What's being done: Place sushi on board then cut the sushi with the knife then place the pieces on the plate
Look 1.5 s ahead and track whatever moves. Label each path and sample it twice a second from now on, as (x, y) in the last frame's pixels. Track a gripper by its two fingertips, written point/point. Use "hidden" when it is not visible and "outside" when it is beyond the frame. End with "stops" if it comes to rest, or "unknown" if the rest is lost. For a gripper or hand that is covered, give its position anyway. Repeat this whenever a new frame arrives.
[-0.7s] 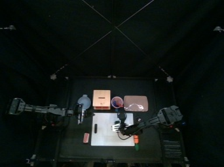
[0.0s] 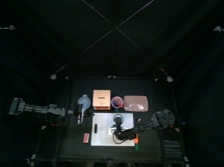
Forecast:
robot's right gripper: (114, 128)/(121, 127) (115, 126)/(122, 123) (121, 115)/(125, 108) (120, 110)/(122, 103)

